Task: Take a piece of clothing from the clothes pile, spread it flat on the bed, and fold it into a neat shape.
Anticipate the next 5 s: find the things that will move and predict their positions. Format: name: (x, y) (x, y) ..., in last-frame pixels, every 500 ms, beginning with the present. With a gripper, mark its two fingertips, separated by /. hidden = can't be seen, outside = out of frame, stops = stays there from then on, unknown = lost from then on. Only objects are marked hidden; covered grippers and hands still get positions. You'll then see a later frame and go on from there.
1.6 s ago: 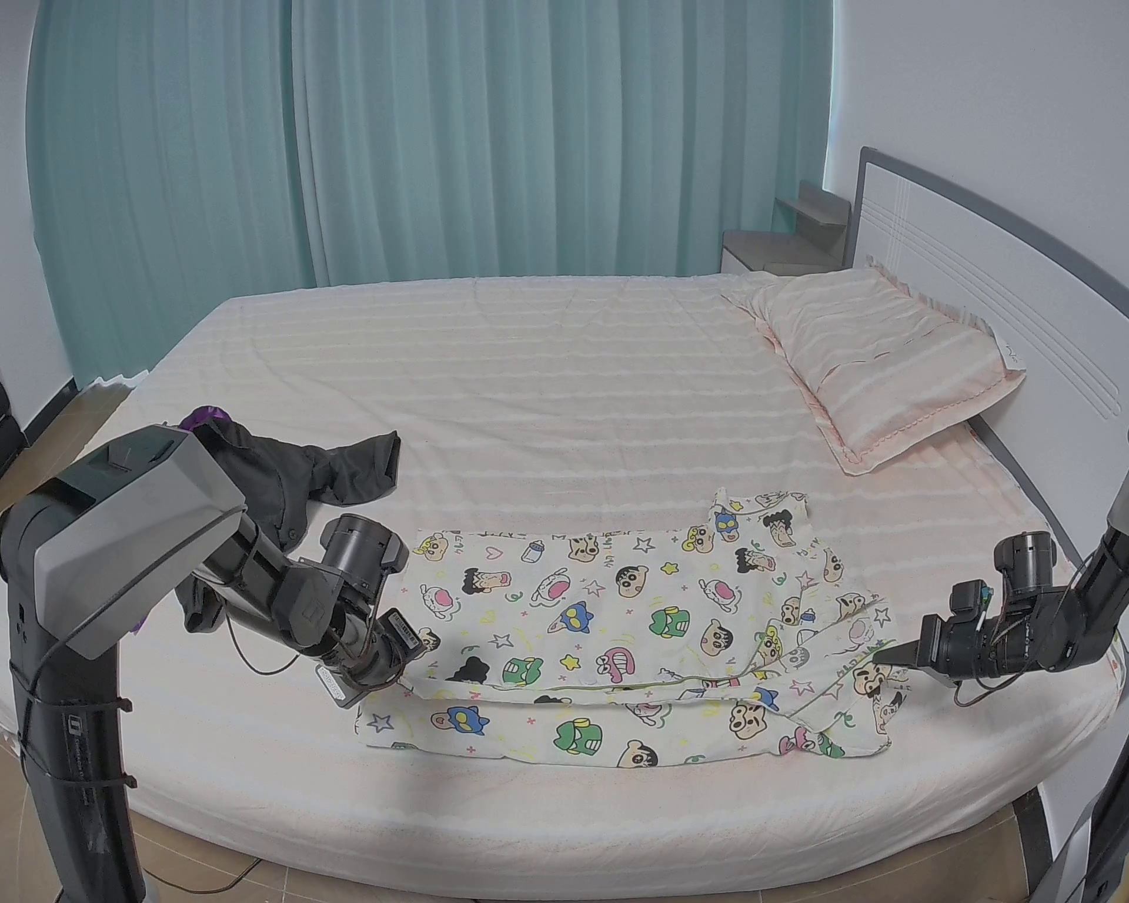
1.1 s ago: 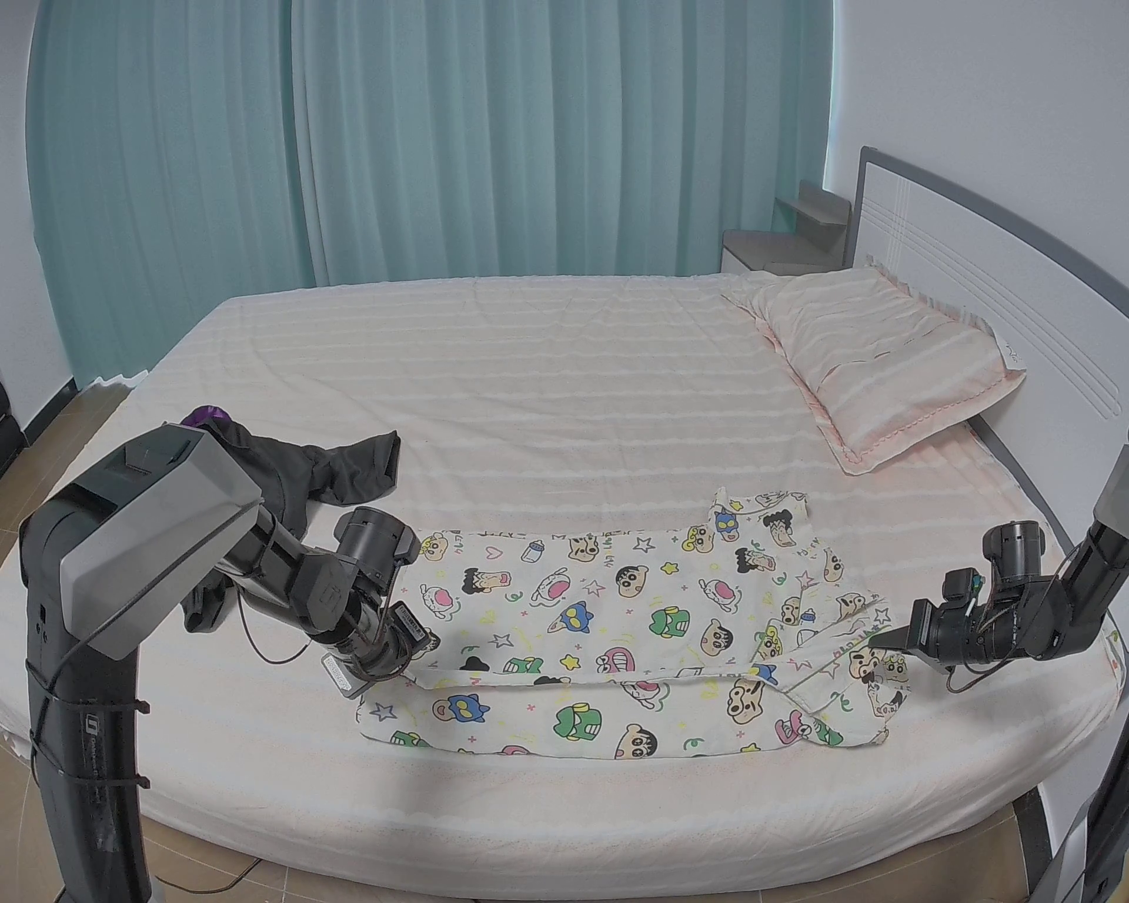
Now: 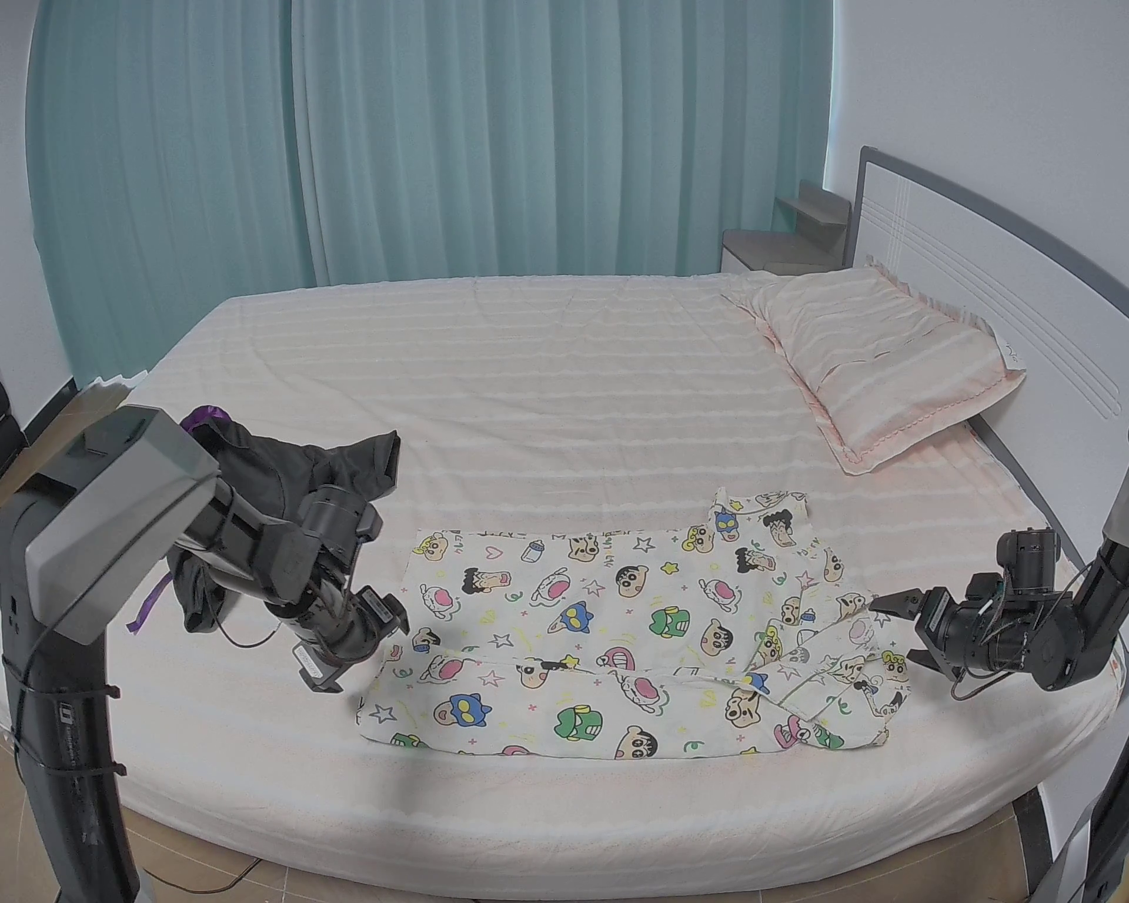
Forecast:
robot's left gripper: (341, 685)/(402, 633) (332, 702)/(373, 624) (359, 722)/(401, 641) stops
robot's right gripper: (871, 607)/(908, 653) (837, 613)/(868, 681) (820, 642)/(856, 699) (818, 648)/(855, 702) (821, 629)/(856, 685) (828, 625)/(865, 679) (847, 661)/(849, 664) (862, 677)/(864, 679) (855, 633)/(894, 684) (824, 643)/(863, 696) (816, 642)/(852, 696)

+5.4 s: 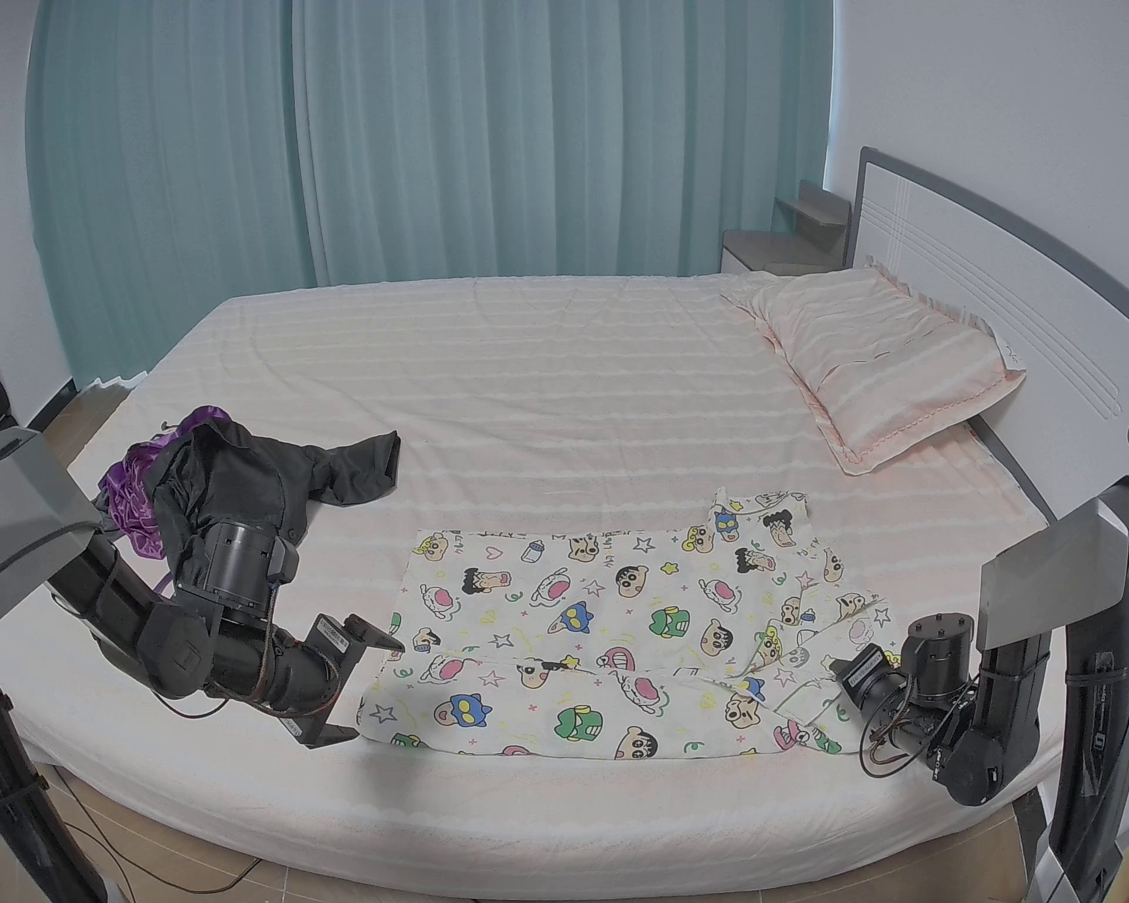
robot's right gripper: (835, 664)/(844, 679) (844, 678)/(846, 680) (848, 665)/(850, 667) (850, 699)/(852, 700) (807, 729)/(855, 759) (766, 718)/(827, 749) (672, 708)/(747, 726) (648, 686)/(723, 704) (652, 648)/(724, 670) (661, 656)/(733, 678) (740, 643)/(800, 679)

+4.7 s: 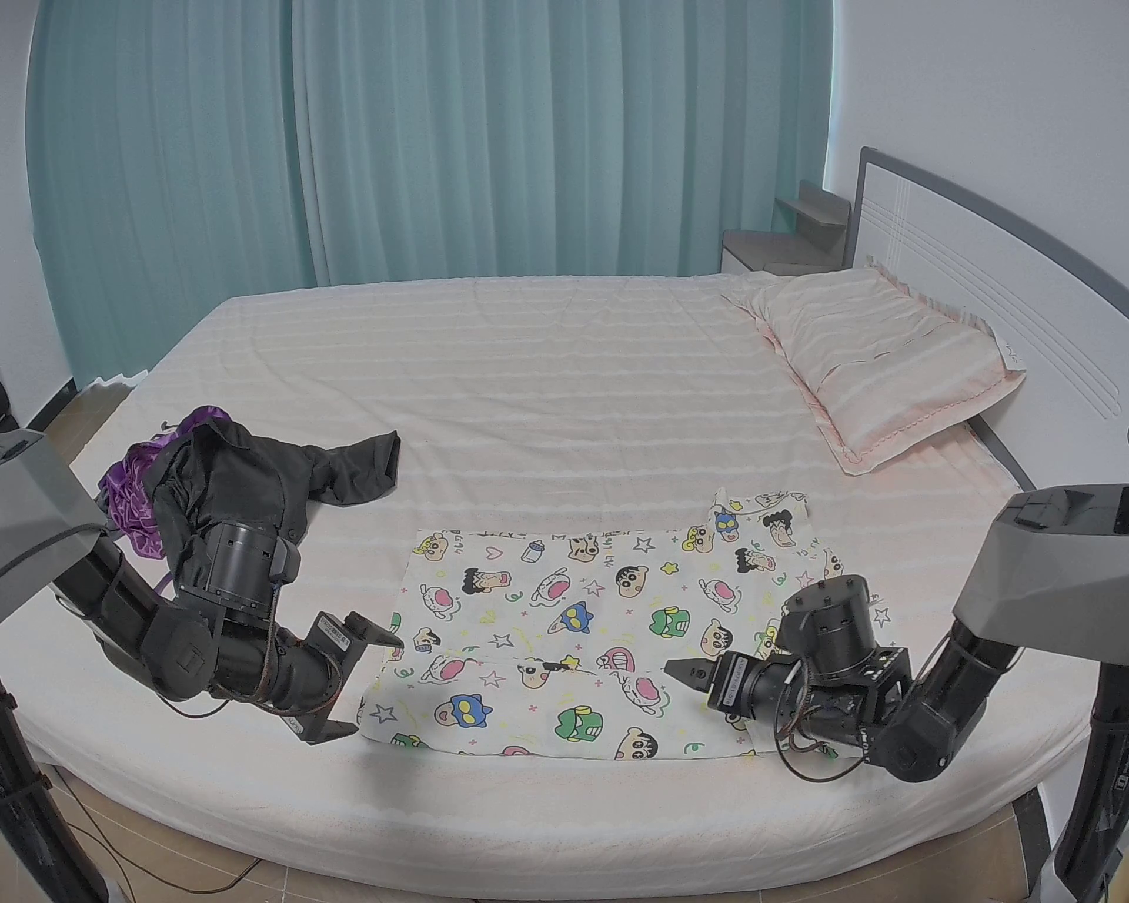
white cartoon-print shirt: (646, 640) (646, 640) (646, 640) (646, 640) (646, 642) (646, 644) (649, 674) (672, 677) (695, 681) (709, 683) (709, 683)
robot's left gripper: (357, 725)/(400, 647) (357, 725)/(400, 647) (357, 725)/(401, 647) (357, 725)/(401, 647) (358, 726)/(402, 648) (360, 735)/(405, 658) (362, 733)/(406, 655) (361, 735)/(406, 657) (390, 754)/(459, 699) (418, 729)/(497, 707) (439, 750)/(520, 736)
robot's right gripper: (672, 664)/(743, 686) (769, 634)/(823, 673) (782, 685)/(833, 719) (795, 675)/(845, 712) (768, 682)/(816, 722) (764, 701)/(806, 749) stops

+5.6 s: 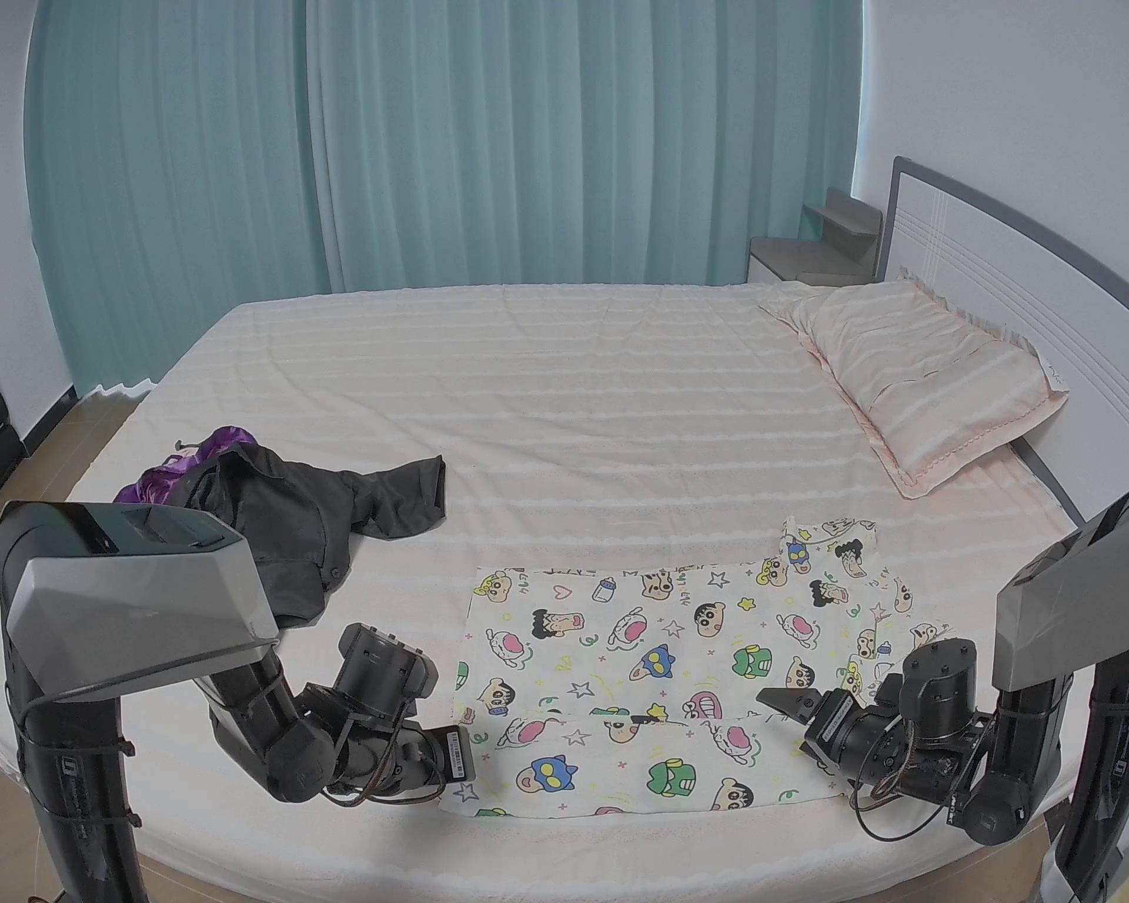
robot's left gripper: (458, 762)/(462, 761) (445, 784)/(449, 784) (401, 787)/(484, 777) (436, 734)/(516, 711) (439, 743)/(519, 724) (476, 733)/(482, 732) (471, 733)/(474, 731) stops
robot's right gripper: (763, 695)/(805, 743) (763, 695)/(805, 744) (766, 691)/(807, 739) (810, 649)/(857, 687) (865, 644)/(910, 683) (923, 641)/(969, 668) (926, 698)/(970, 705) (905, 728)/(945, 729) (906, 730)/(931, 731) (928, 704)/(930, 704) (936, 677)/(937, 677)

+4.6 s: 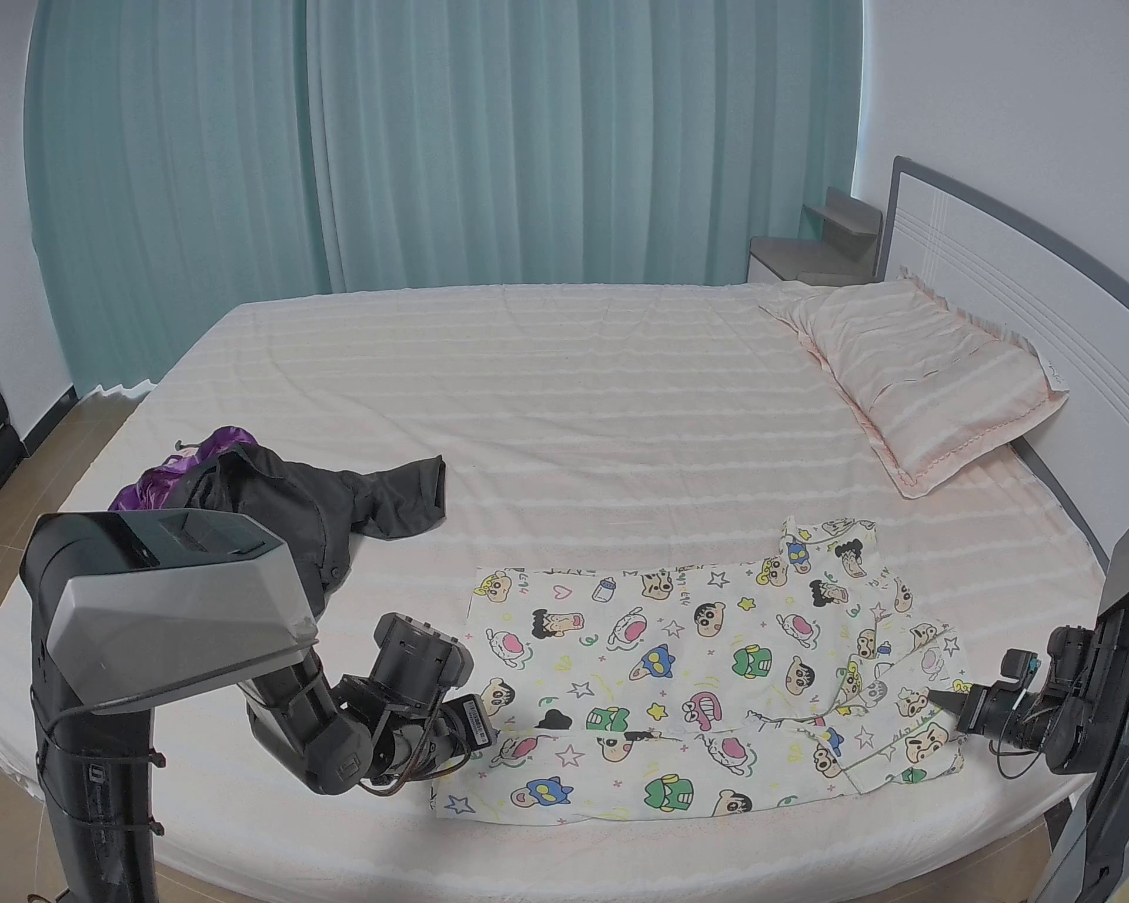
white cartoon-print shirt: (706, 686) (706, 685) (706, 684) (706, 684) (706, 686) (706, 710) (689, 713) (668, 716) (647, 720) stops
robot's left gripper: (465, 729)/(468, 728) (467, 728)/(470, 727) (434, 739)/(495, 713) (410, 747)/(482, 710) (395, 715)/(455, 661) (399, 724)/(460, 669) (403, 730)/(463, 676) (391, 690)/(454, 638) (377, 594)/(436, 548) (384, 607)/(441, 567) (403, 616)/(459, 577)
robot's right gripper: (931, 696)/(932, 696) (936, 675)/(937, 676) (937, 670)/(939, 670) (923, 674)/(952, 680) (942, 638)/(971, 666) (941, 632)/(969, 662) (939, 632)/(967, 662) (937, 631)/(965, 660) (913, 628)/(951, 655) (888, 632)/(933, 659) (884, 617)/(928, 645)

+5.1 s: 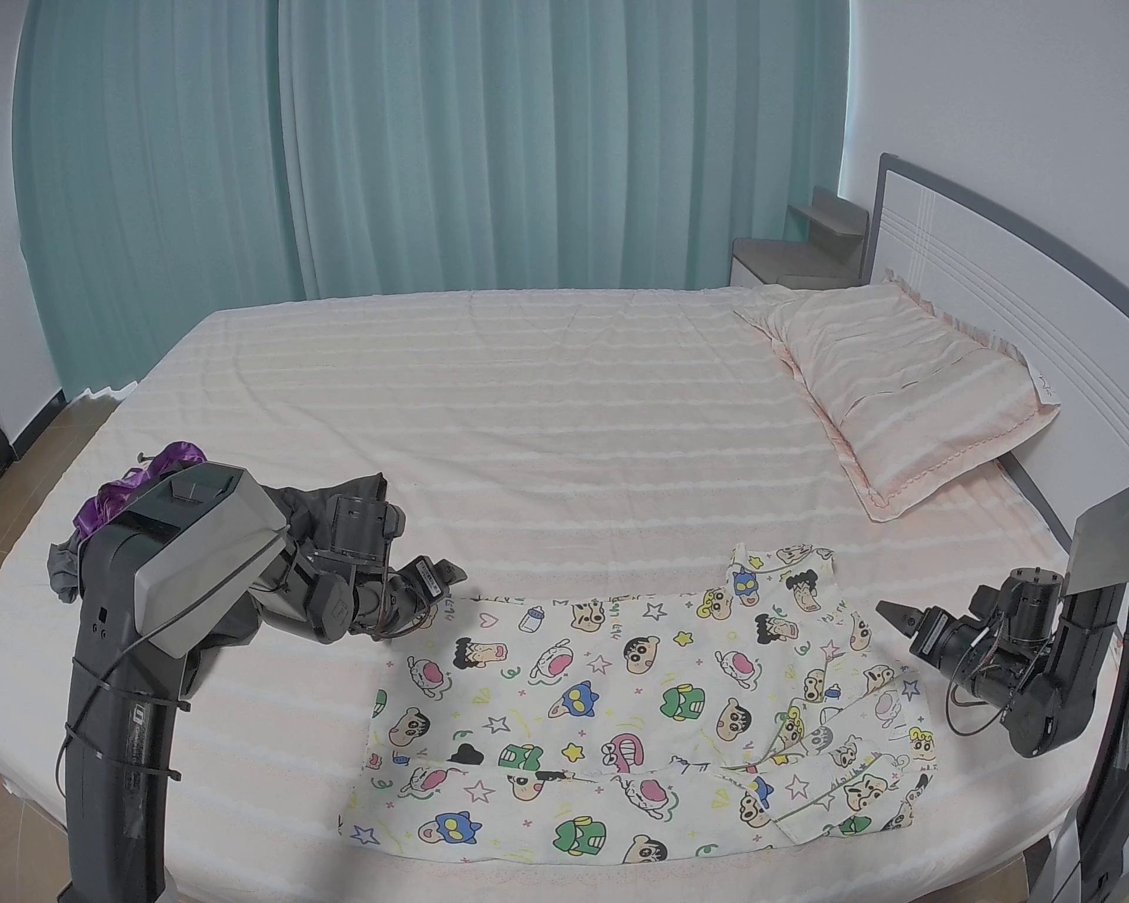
robot's left gripper: (406, 617)/(461, 578) (425, 597)/(428, 595) (412, 596)/(414, 594) (412, 604)/(415, 602) (414, 565)/(416, 563) (406, 553)/(409, 551) (407, 558)/(409, 556) (407, 563)/(409, 560) (407, 564)/(409, 562) (406, 561)/(408, 559) (401, 554)/(403, 552)
robot's right gripper: (882, 606)/(925, 635) (839, 563)/(884, 591) (794, 568)/(843, 587) (808, 568)/(812, 570) (819, 549)/(821, 550) (824, 533)/(826, 534) (827, 539)/(834, 542) (793, 552)/(836, 573) (771, 559)/(811, 578) (798, 544)/(799, 545) (807, 535)/(809, 536)

